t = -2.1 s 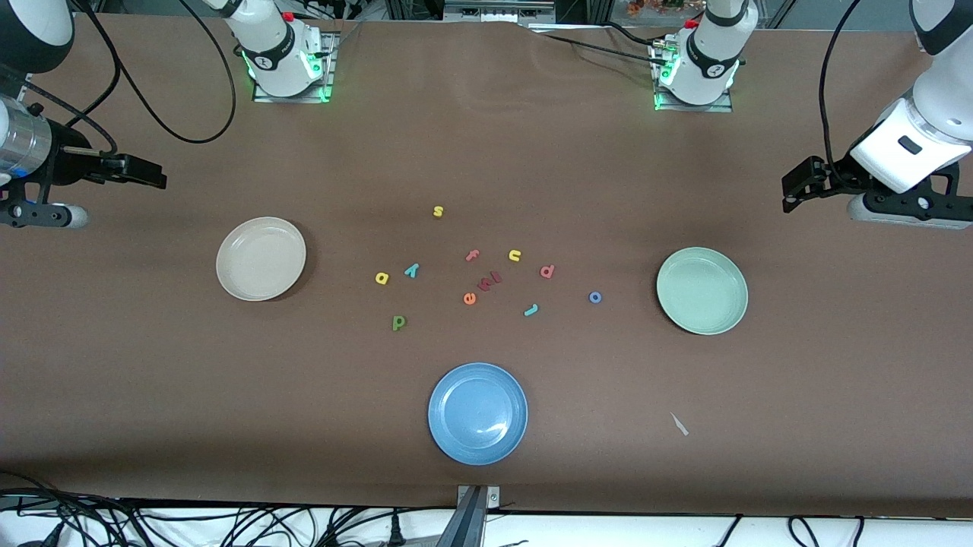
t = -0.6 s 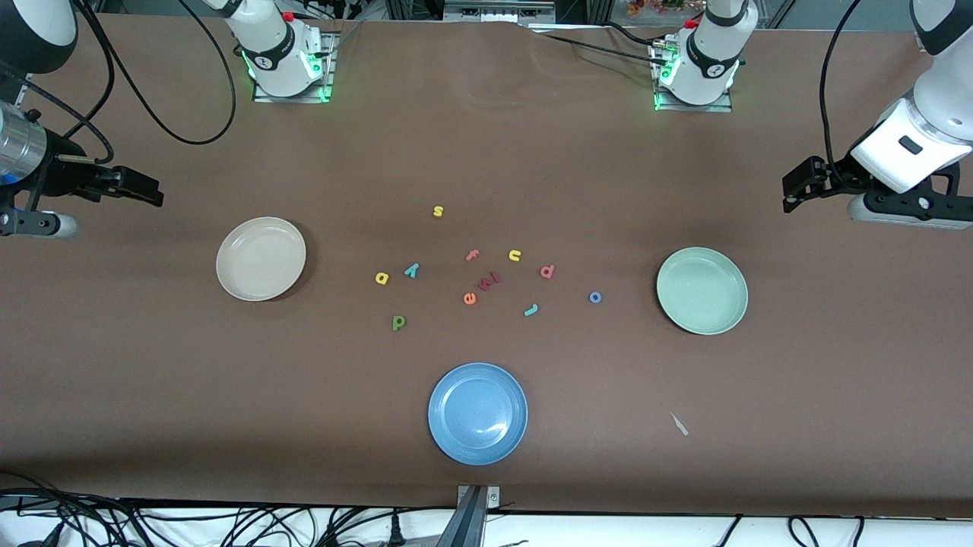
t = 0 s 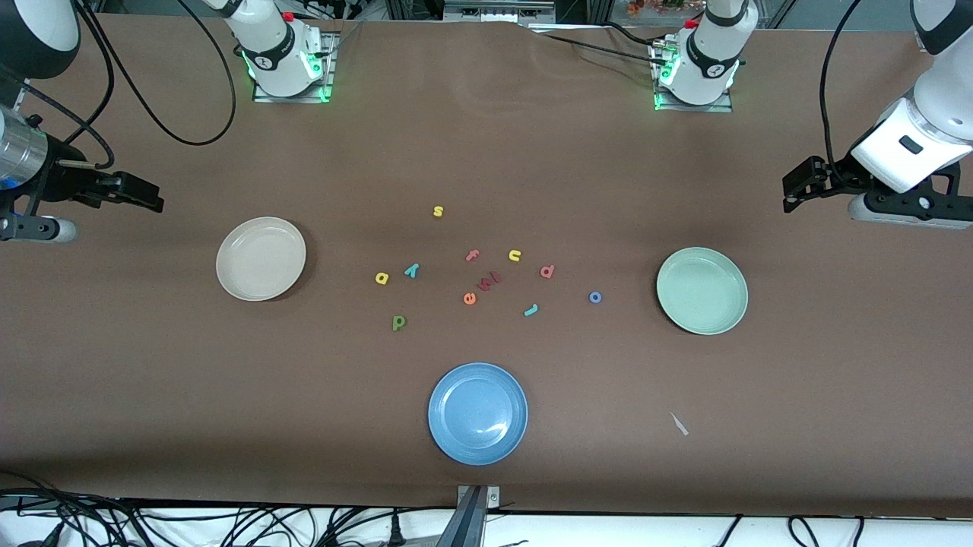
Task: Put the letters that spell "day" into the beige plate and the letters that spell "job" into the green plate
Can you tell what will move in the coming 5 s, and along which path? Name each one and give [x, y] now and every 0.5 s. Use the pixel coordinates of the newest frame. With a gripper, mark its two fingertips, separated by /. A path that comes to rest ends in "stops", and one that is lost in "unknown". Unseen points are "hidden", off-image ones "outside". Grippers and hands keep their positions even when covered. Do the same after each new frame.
robot's right gripper: [103, 203]/[159, 207] [103, 203]/[159, 207] [103, 203]/[159, 207] [103, 203]/[159, 207] [103, 204]/[159, 208] [103, 205]/[158, 209] [102, 205]/[158, 209] [103, 206]/[159, 210] [135, 221]/[189, 223] [211, 244]/[262, 241] [287, 264]/[333, 268]

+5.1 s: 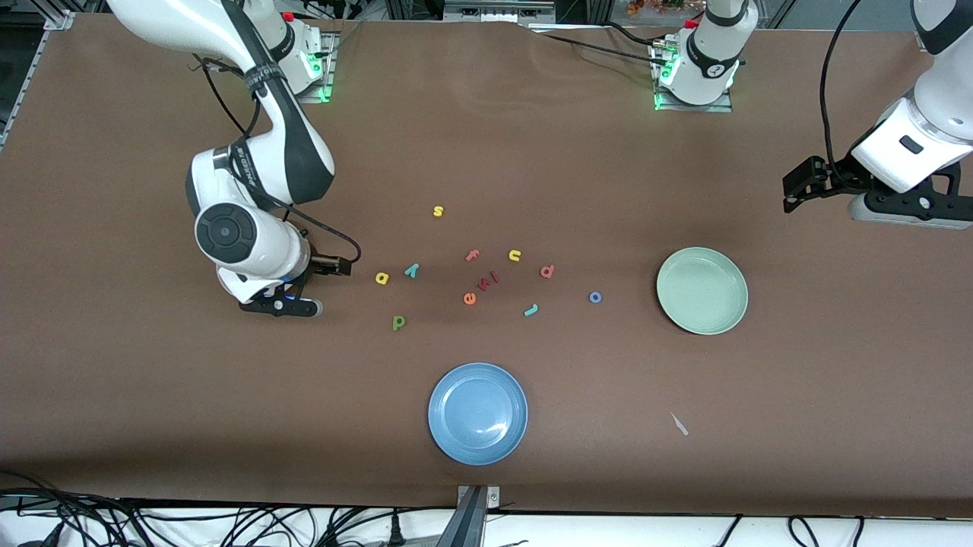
yellow letter d: [382, 278] hidden hidden [382, 278] [382, 278] [382, 278] [382, 278] hidden hidden [261, 255] hidden
robot's left gripper: [786, 207]/[848, 213] [774, 207]/[835, 213] [722, 217]/[775, 227] [659, 236]/[708, 248] [581, 260]/[626, 265] [537, 270]/[577, 271] [529, 269]/[567, 267] [532, 270]/[563, 268] [539, 272]/[551, 271] [551, 270]/[561, 268] [588, 272]/[600, 270]
robot's right gripper: [294, 266]/[338, 270] [327, 273]/[368, 282] [350, 273]/[386, 286] [362, 266]/[396, 280] [367, 268]/[396, 279] [372, 272]/[391, 279] [375, 275]/[386, 280] [367, 280]/[378, 284] [293, 275]/[305, 277] [248, 248]/[266, 250] [268, 253]/[305, 261]

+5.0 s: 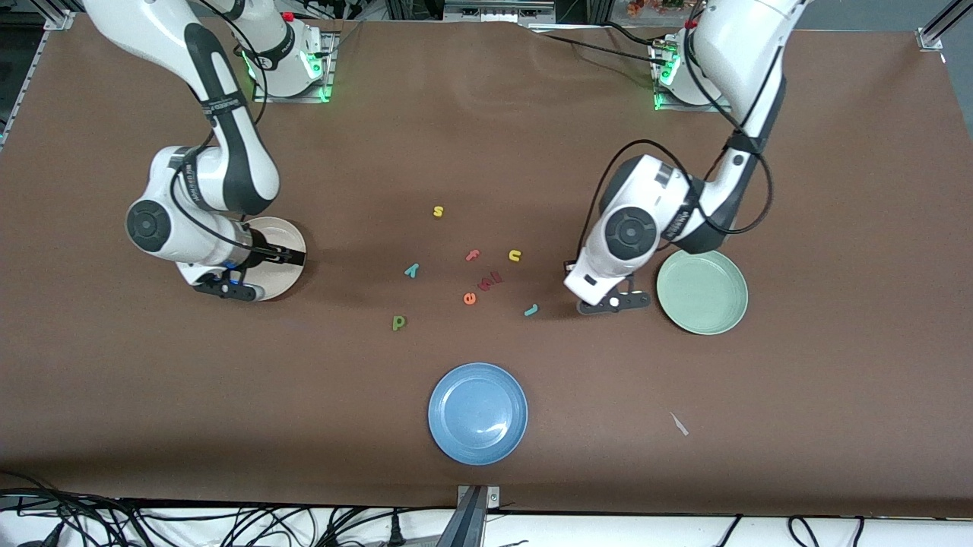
teal letter y: [412, 270] [412, 270] [412, 270] hidden hidden hidden hidden hidden hidden [263, 267] hidden
robot's left gripper: [586, 271]/[597, 270] [648, 287]/[660, 287] [692, 285]/[703, 285] [709, 278]/[720, 278] [701, 278]/[714, 278] [682, 279]/[720, 281] [639, 280]/[682, 290] [589, 278]/[630, 286] [573, 285]/[609, 290] [580, 292]/[601, 295] [584, 292]/[599, 294]
robot's right gripper: [265, 253]/[302, 260] [333, 263]/[369, 278] [371, 270]/[403, 289] [394, 263]/[424, 283] [402, 265]/[423, 278] [408, 271]/[417, 276] [358, 276]/[368, 281] [290, 267]/[300, 269] [245, 252]/[265, 254] [266, 261]/[305, 264] [328, 273]/[367, 281]

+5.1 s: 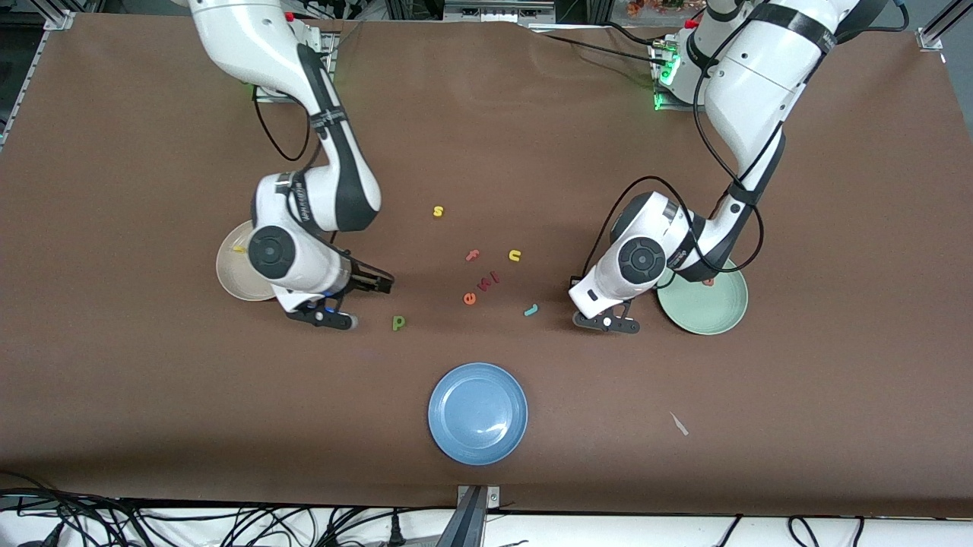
green letter: [398, 322] [398, 322] [398, 322] [398, 322] hidden hidden hidden hidden [263, 234] stops
robot's left gripper: [586, 292]/[598, 294] [592, 289]/[603, 291] [640, 284]/[651, 285] [676, 276]/[687, 276] [676, 271]/[687, 271] [669, 271]/[707, 271] [655, 275]/[698, 286] [602, 268]/[643, 289] [574, 269]/[609, 296] [545, 285]/[572, 316] [528, 288]/[548, 316]
robot's right gripper: [342, 279]/[381, 287] [373, 309]/[412, 314] [379, 316]/[415, 320] [382, 317]/[412, 320] [390, 320]/[403, 321] [381, 312]/[393, 313] [308, 267]/[320, 269] [257, 236]/[269, 238] [243, 243]/[284, 248] [249, 244]/[294, 247] [245, 247]/[292, 242]

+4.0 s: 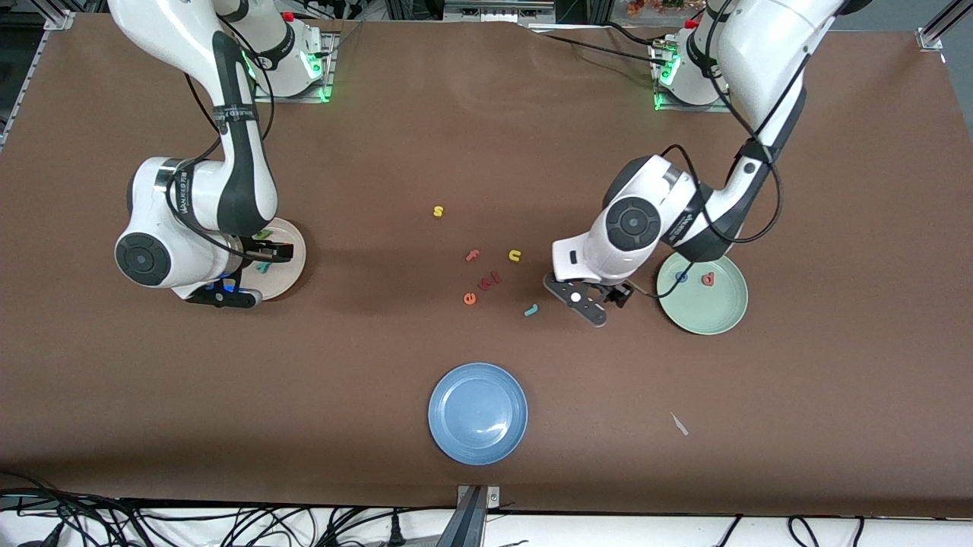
robot's left gripper: [572, 269]/[607, 296] [543, 286]/[570, 317] [527, 289]/[547, 316] [528, 296]/[542, 317] [526, 303]/[537, 319] [525, 304]/[536, 319] [530, 315]/[532, 317] [551, 323]/[553, 326] [611, 306]/[613, 309] [691, 312]/[693, 315] [698, 302]/[700, 305]
robot's right gripper: [243, 243]/[285, 248] [250, 244]/[295, 247] [243, 247]/[290, 242] [192, 238]/[242, 233] [124, 192]/[181, 191] [110, 187]/[168, 187] [103, 186]/[161, 187] [102, 188]/[160, 189] [101, 199]/[160, 200] stops

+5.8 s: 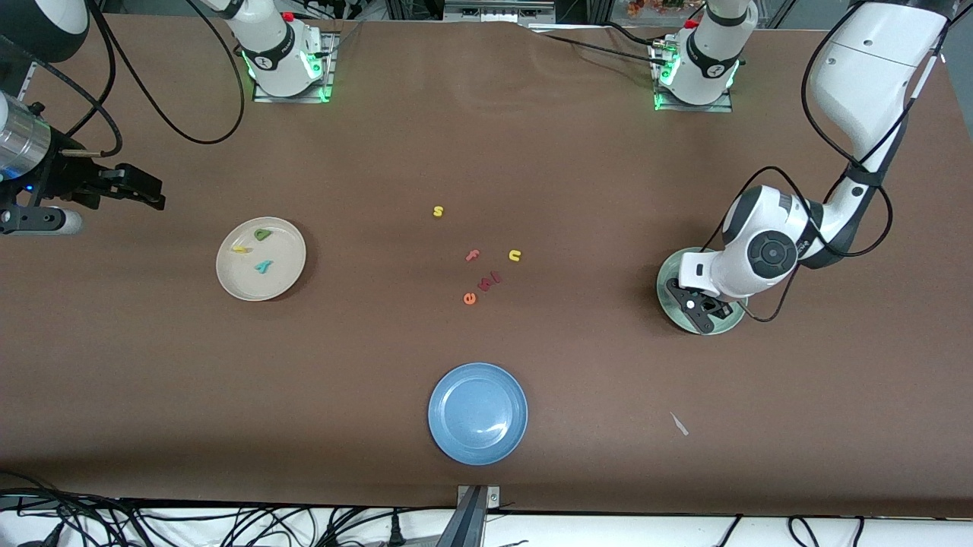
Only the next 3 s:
robot's left gripper: [689, 294]/[694, 300] [702, 280]/[728, 308] [731, 263]/[769, 294] [747, 252]/[799, 273] [790, 237]/[852, 251] [788, 218]/[850, 221] [785, 214]/[847, 214]

